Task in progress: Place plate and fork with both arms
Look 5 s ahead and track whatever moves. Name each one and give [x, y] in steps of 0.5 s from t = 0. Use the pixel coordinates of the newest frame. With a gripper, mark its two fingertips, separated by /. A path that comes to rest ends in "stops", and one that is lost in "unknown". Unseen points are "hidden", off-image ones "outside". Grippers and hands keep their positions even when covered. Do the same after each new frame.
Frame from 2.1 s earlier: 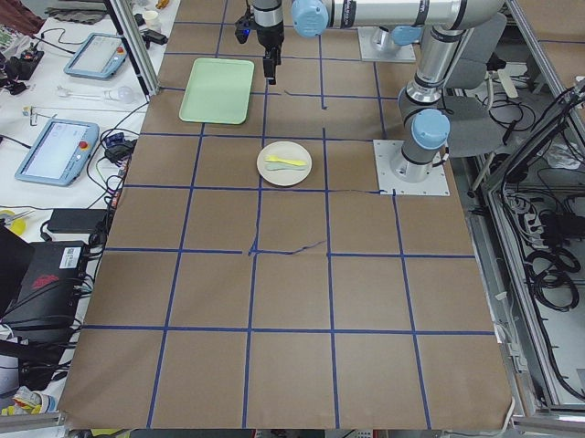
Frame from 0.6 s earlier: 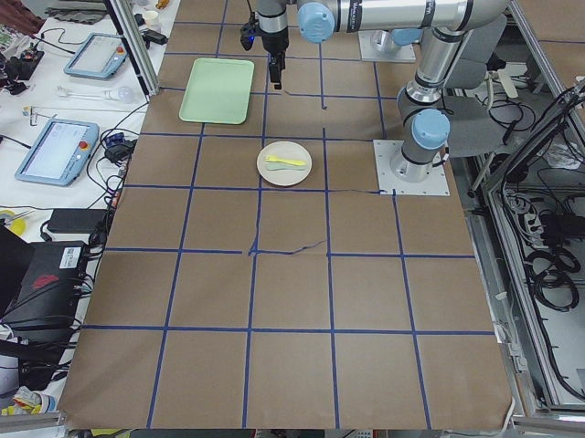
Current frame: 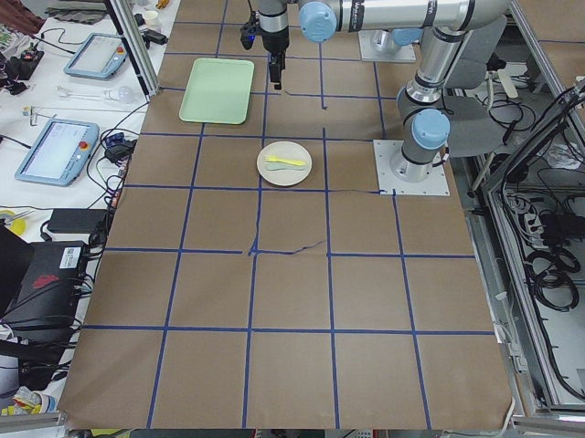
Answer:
round white plate: [284, 163] [284, 163] [284, 163] [284, 163] [284, 163] [284, 163] [284, 163] [284, 163] [271, 156] [256, 148] [241, 132]
yellow plastic fork: [285, 161] [285, 161] [285, 161] [285, 161] [285, 161] [285, 161] [285, 161] [285, 161] [272, 154] [257, 146] hidden
pale green spoon: [285, 167] [285, 167] [285, 167] [285, 167] [285, 167] [285, 167] [285, 167] [285, 167] [272, 160] [257, 152] hidden
robot's left gripper: [278, 90]/[282, 72] [280, 95]/[283, 77] [277, 125]/[275, 104] [282, 157]/[280, 134] [283, 184]/[282, 161] [286, 189]/[285, 170] [287, 191]/[286, 175] [287, 186]/[287, 183] [281, 184]/[281, 183] [266, 175]/[266, 173] [230, 141]/[230, 140]

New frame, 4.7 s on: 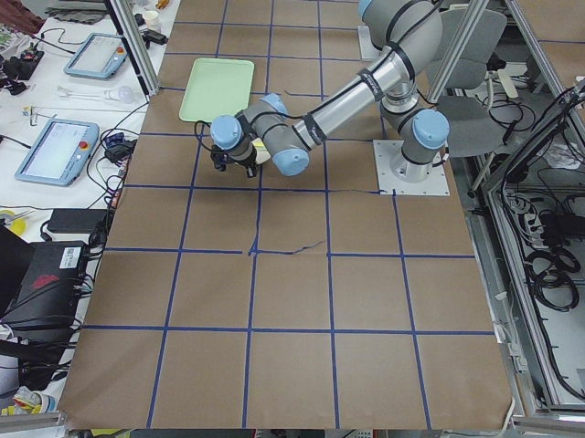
round white plate: [250, 145] [234, 123] [218, 100] [211, 88] [215, 88] stops
yellow plastic fork: [250, 142] hidden hidden hidden hidden hidden hidden hidden [218, 85] stops
pale green spoon: [250, 149] hidden hidden hidden hidden hidden [220, 90] stops
robot's left gripper: [253, 164]/[252, 162] [220, 125]/[219, 124] [210, 109]/[210, 108] [213, 107]/[213, 106] [218, 105]/[218, 101] [218, 108]/[218, 91] [215, 109]/[216, 89] [232, 92]/[234, 73] [255, 97]/[257, 79] [258, 100]/[259, 82] [259, 102]/[260, 84]
robot's right gripper: outside outside outside outside outside [264, 0]/outside [242, 29]/[244, 17] [229, 59]/[230, 49] [224, 77]/[225, 67] [225, 85]/[226, 75] [226, 87]/[228, 78]

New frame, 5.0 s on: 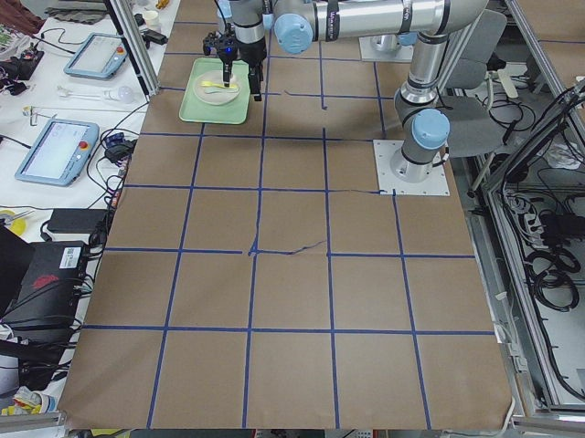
yellow plastic fork: [218, 85] [218, 85] [218, 85] [217, 84] [216, 83] [214, 78] [211, 65] [219, 63] [225, 65] stops
robot's left gripper: [259, 102]/[260, 84] [261, 104]/[263, 86] [262, 104]/[263, 86] [261, 106]/[264, 88] [262, 108]/[266, 89] [265, 111]/[268, 93] [265, 111]/[269, 93] [264, 106]/[268, 88] [264, 100]/[268, 83] [265, 96]/[269, 78] [264, 92]/[268, 74]
robot's right gripper: [226, 87]/[228, 78] [226, 87]/[228, 79] [227, 88]/[228, 81] [227, 88]/[228, 81] [228, 88]/[228, 84] [228, 86]/[228, 84] [223, 72]/[224, 70] [231, 64]/[231, 62] [236, 69]/[236, 68] [237, 64]/[239, 55] [250, 37]/[252, 23]

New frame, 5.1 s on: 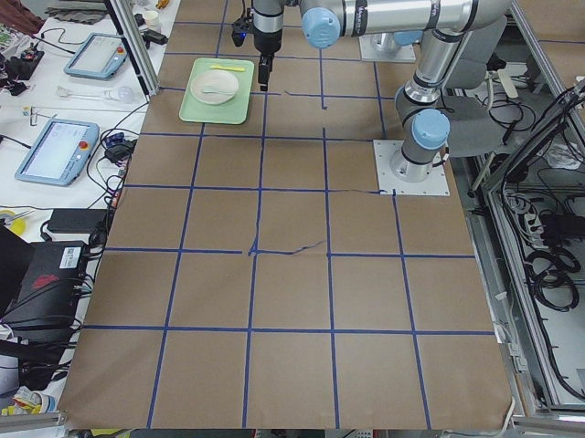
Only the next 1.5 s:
robot's right gripper: [256, 28]/[256, 14] [273, 2]/outside outside outside

